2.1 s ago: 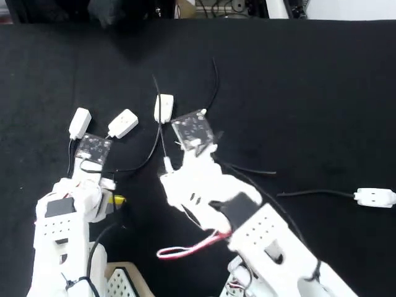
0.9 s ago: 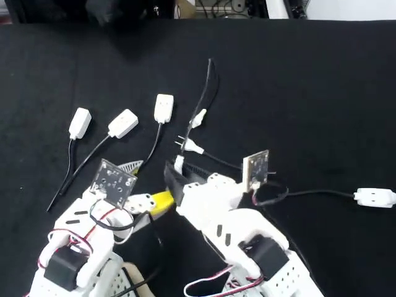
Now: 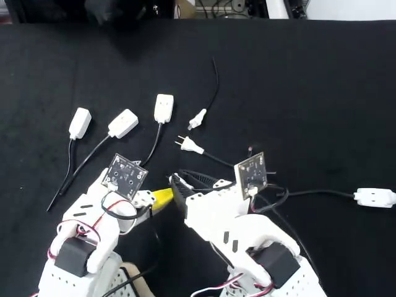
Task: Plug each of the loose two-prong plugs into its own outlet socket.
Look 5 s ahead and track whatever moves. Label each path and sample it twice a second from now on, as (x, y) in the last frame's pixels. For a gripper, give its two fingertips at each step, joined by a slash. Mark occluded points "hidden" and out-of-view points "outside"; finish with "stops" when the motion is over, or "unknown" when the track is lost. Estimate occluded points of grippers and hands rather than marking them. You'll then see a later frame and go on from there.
white two-prong plug with black cord: (179, 182) (175, 189) (184, 190) (192, 190) hidden hidden hidden hidden (187, 171) (187, 171) hidden
left gripper: (176, 192)/(141, 162) (170, 188)/(140, 167) (156, 190)/(134, 175) (142, 192)/(129, 183) (129, 205)/(122, 199) (124, 210)/(119, 205) stops
right gripper: (172, 176)/(180, 171) (165, 184)/(171, 180) (180, 179)/(185, 174) (195, 174)/(199, 167) (188, 174)/(194, 171) (185, 176)/(193, 173) (185, 178)/(193, 171) (184, 178)/(192, 168) (184, 178)/(190, 165) stops

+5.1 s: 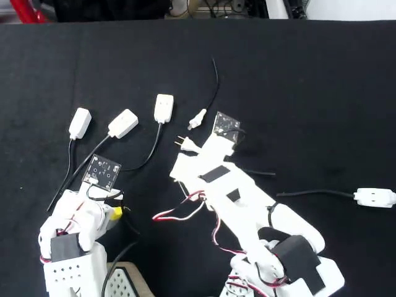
white two-prong plug with black cord: hidden hidden hidden hidden (174, 155) (170, 166) (169, 177) (168, 182) hidden hidden hidden
left gripper: (124, 211)/(119, 207) (124, 211)/(119, 207) (124, 211)/(119, 207) (130, 211)/(125, 207) (149, 201)/(145, 199) (163, 183)/(160, 182) (162, 177)/(158, 176) (162, 174)/(158, 174) (148, 165)/(144, 165) (123, 152)/(118, 152) (101, 137)/(93, 137)
right gripper: (186, 176)/(191, 165) (184, 172)/(191, 165) (181, 165)/(190, 161) (177, 160)/(187, 158) (169, 160)/(180, 158) (161, 168)/(172, 166) (159, 177)/(168, 172) (160, 184)/(167, 176) (171, 180)/(179, 172) (190, 169)/(197, 161) (206, 160)/(213, 153)

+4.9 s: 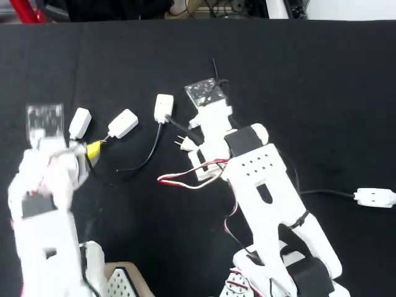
white outlet socket with black cord: (80, 124) (80, 124) (80, 124) (79, 124) (79, 122) (109, 140) (156, 174) (164, 179) stops
left gripper: (103, 142)/(97, 141) (91, 120)/(74, 118) (96, 124)/(71, 121) (96, 129)/(71, 124) (90, 123)/(72, 119) (121, 142)/(106, 133) (166, 179)/(155, 165) (172, 185)/(162, 170) (173, 187)/(160, 170) (128, 174)/(114, 161) (101, 177)/(85, 173)
right gripper: (205, 160)/(212, 153) (210, 161)/(217, 154) (214, 161)/(222, 154) (217, 161)/(224, 154) (219, 160)/(226, 154) (241, 157)/(249, 151) (270, 154)/(278, 149) (272, 155)/(281, 150) (273, 155)/(282, 150) (227, 160)/(235, 153) (185, 159)/(193, 153)

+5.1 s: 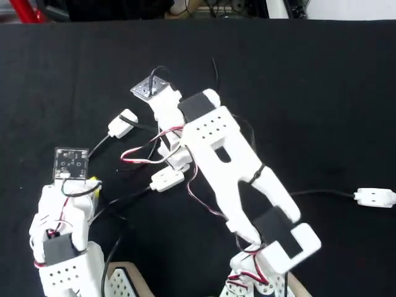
left gripper: (96, 178)/(80, 176) (88, 193)/(77, 191) stops
right gripper: (177, 159)/(184, 152) (165, 168)/(172, 161) (171, 166)/(178, 159) (172, 168)/(179, 161) (172, 171)/(179, 165) (173, 178)/(180, 171) (173, 179)/(180, 172) (172, 179)/(180, 172) (173, 177)/(181, 171) (175, 176)/(182, 169) (176, 173)/(183, 166)

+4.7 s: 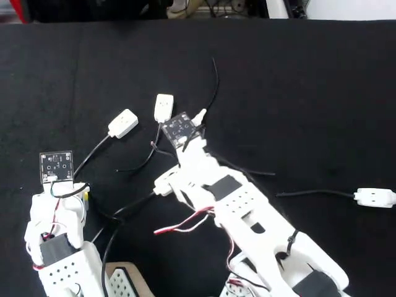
white outlet socket with black cord: (169, 181) (169, 181) (169, 181) (170, 181) (171, 180) (169, 184) (170, 189) (208, 185) (255, 180) (292, 178) (317, 176)
white outlet socket with inserted plug: (375, 197) (375, 197) (375, 197) (375, 197) (375, 197) (375, 197) (375, 197) (375, 197) (376, 202) (379, 209) (380, 213)
right gripper: (175, 175)/(183, 168) (176, 172)/(184, 165) (176, 172)/(184, 165) (177, 173)/(185, 167) (178, 175)/(185, 168) (176, 178)/(183, 171) (177, 183)/(184, 176) (214, 178)/(222, 172) (259, 170)/(270, 165) (295, 163)/(310, 158) (293, 150)/(310, 147)

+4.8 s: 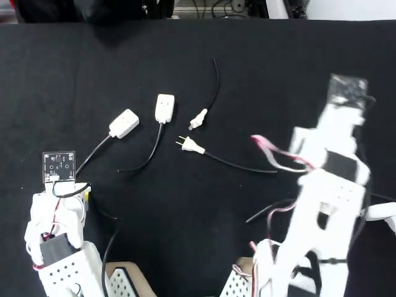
white outlet socket with black cord: (314, 176) (322, 177) (330, 177) stops
white two-prong plug with black cord: (198, 119) (198, 119) (198, 119) (198, 119) (195, 119) (200, 121) (204, 122) (209, 124) (212, 128) (200, 125) (173, 135)
left gripper: (88, 193)/(77, 191) (88, 193)/(77, 191) (88, 193)/(77, 191) (88, 193)/(77, 191) (88, 193)/(77, 191) (88, 193)/(77, 191) (88, 193)/(77, 191) (88, 193)/(77, 191) (88, 193)/(77, 191) (93, 192)/(83, 189) (107, 188)/(96, 184)
right gripper: (317, 159)/(334, 155) (257, 136)/(273, 136) (197, 113)/(213, 117) (196, 113)/(210, 117) (194, 112)/(205, 116) (198, 114)/(209, 118) (202, 115)/(212, 119) (205, 117)/(216, 121) (209, 120)/(219, 124) (195, 120)/(205, 123) (167, 134)/(178, 134)

